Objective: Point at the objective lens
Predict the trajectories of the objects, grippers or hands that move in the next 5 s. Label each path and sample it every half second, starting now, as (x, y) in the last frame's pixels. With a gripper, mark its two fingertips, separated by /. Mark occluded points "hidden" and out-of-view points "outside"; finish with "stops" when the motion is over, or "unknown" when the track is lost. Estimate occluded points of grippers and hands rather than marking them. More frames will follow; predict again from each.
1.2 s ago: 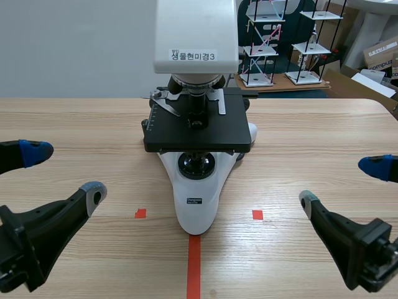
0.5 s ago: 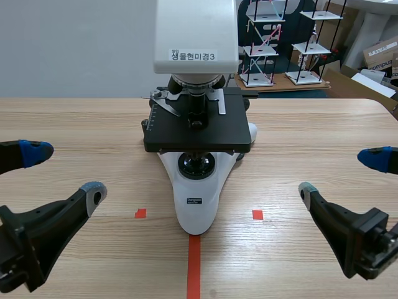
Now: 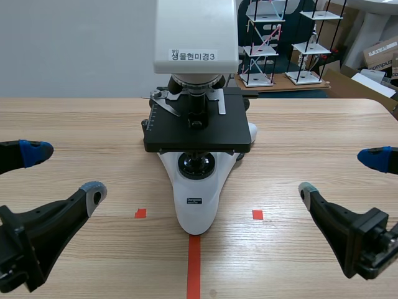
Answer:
robot's left gripper: (53, 153)/(97, 183) (53, 153)/(97, 183) (53, 153)/(97, 183) (53, 153)/(97, 183) (55, 142)/(84, 160) (87, 118)/(87, 118) (137, 113)/(137, 113) (163, 111)/(163, 111) (172, 113)/(172, 113) stops

